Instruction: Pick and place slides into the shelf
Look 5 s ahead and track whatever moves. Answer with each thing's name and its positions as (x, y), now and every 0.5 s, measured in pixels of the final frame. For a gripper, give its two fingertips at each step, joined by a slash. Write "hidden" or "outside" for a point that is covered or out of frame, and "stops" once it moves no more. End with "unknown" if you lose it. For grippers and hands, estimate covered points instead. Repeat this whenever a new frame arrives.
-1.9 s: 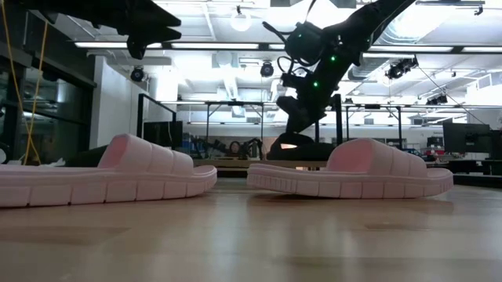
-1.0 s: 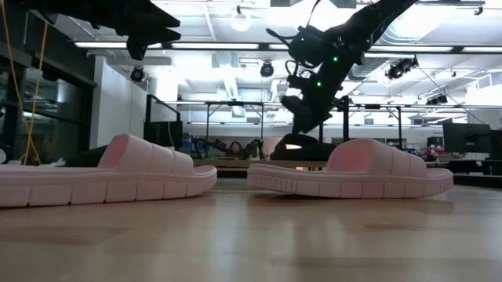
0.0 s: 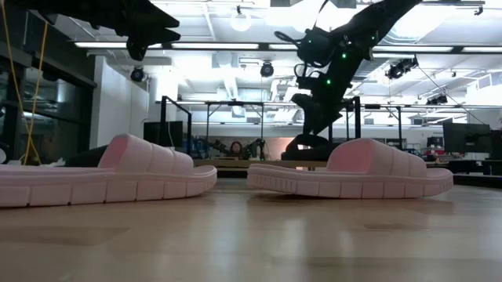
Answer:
robot's right gripper: (305, 139)/(314, 139) (303, 134)/(310, 136) (304, 134)/(312, 137) (304, 133)/(311, 136) (305, 137)/(313, 140) (296, 131)/(303, 136) (292, 130)/(299, 135) (292, 130)/(299, 135) (292, 130)/(299, 135) (300, 122)/(308, 126) (317, 129)/(324, 132)

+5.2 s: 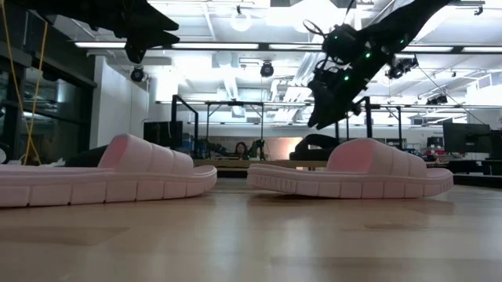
black slide sandal: (326, 150) (320, 150) (318, 149) (315, 149) (312, 149) (309, 149) (306, 149) (307, 149) (311, 149) (316, 149) (321, 149)
wooden shelf with black metal frame: (271, 149) (264, 149) (263, 148) (262, 147) (257, 147) (252, 147) (249, 147) (251, 147) (257, 147) (264, 147) (271, 147)
robot's left gripper: (178, 40)/(177, 30) (178, 41)/(177, 31) (178, 41)/(177, 31) (178, 41)/(177, 31) (178, 41)/(177, 31) (178, 41)/(177, 31) (178, 42)/(177, 32) (178, 42)/(177, 32) (178, 42)/(177, 32) (178, 43)/(177, 33) (169, 49)/(165, 37)
robot's right gripper: (308, 139)/(316, 141) (300, 136)/(308, 138) (304, 113)/(311, 120) (303, 104)/(307, 113) (296, 88)/(298, 99) (294, 83)/(296, 93) (290, 77)/(290, 87) (290, 95)/(291, 106) (296, 119)/(301, 125) (280, 97)/(282, 105) (275, 86)/(274, 96)

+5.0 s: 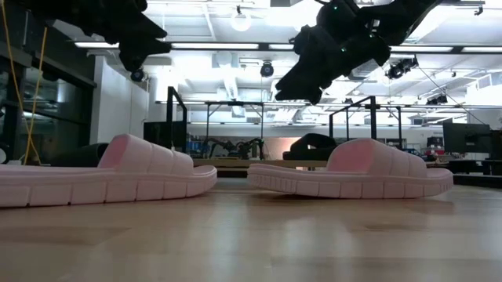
robot's left gripper: (169, 49)/(165, 37) (151, 60)/(145, 46) (138, 103)/(139, 92) (118, 122)/(121, 112) (91, 139)/(96, 132) (93, 137)/(99, 130) (81, 141)/(88, 134) (68, 147)/(76, 141) (69, 168)/(77, 162) (47, 172)/(57, 167) (59, 166)/(68, 159)
robot's right gripper: (275, 86)/(274, 96) (268, 73)/(267, 83) (267, 79)/(269, 89) stops

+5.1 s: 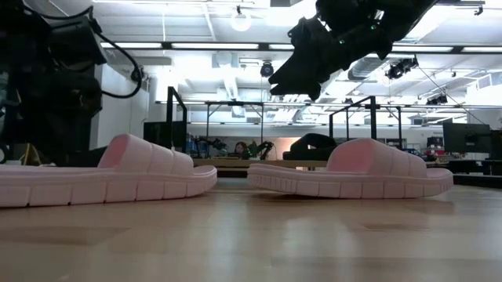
black slide sandal: (123, 165) (128, 165) (131, 165) (137, 165) (155, 165) (175, 164) (186, 156) (193, 147) (196, 142) (199, 137) (201, 134)
robot's left gripper: (62, 164)/(71, 157) (84, 155)/(92, 146) (83, 159)/(92, 150) (105, 151)/(113, 140) (124, 157)/(132, 147) (146, 157)/(149, 152) (158, 138)/(158, 137) (166, 107)/(166, 107) (166, 105)/(166, 105) stops
robot's right gripper: (269, 81)/(270, 91) (268, 81)/(270, 91) (268, 81)/(270, 91) (268, 81)/(270, 91) (268, 81)/(270, 91) (268, 81)/(270, 91) (268, 81)/(270, 91) (270, 82)/(271, 92) (265, 91)/(263, 88) (248, 106)/(247, 97) (226, 106)/(228, 95)

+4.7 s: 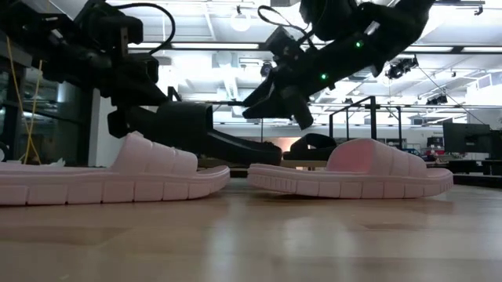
black slide sandal: (200, 135) (201, 133) (202, 129) (203, 137) (218, 141) (224, 140) (216, 141) (229, 132) (246, 119) (259, 117) (270, 118)
robot's left gripper: (167, 102)/(167, 102) (167, 102)/(167, 102) (167, 98)/(167, 98) (167, 99)/(167, 99) (167, 98)/(167, 98) (167, 99)/(167, 99) (167, 99)/(167, 99) (167, 98)/(167, 98) (175, 93)/(175, 93) (187, 77)/(187, 76) (192, 61)/(192, 61)
robot's right gripper: (242, 114)/(242, 104) (216, 111)/(217, 99) (208, 115)/(209, 103) (212, 115)/(215, 103) (209, 119)/(209, 106) (203, 118)/(202, 106) (207, 114)/(207, 114) (226, 109)/(226, 109) (240, 95)/(240, 95) (254, 81)/(254, 81) (267, 87)/(267, 87)

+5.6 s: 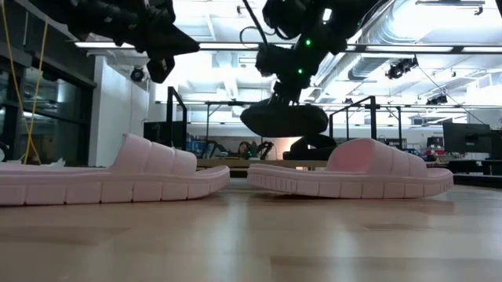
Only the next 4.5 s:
black slide sandal: (284, 119) (287, 130) (291, 140) (292, 143) (289, 146) stops
robot's right gripper: (277, 101)/(277, 101) (278, 118)/(278, 118) (285, 121)/(285, 121) (289, 124)/(289, 124) (284, 132)/(286, 126) (286, 132)/(290, 119) (252, 125)/(255, 116) (244, 126)/(246, 122) (242, 130)/(242, 128) (256, 145)/(258, 140)

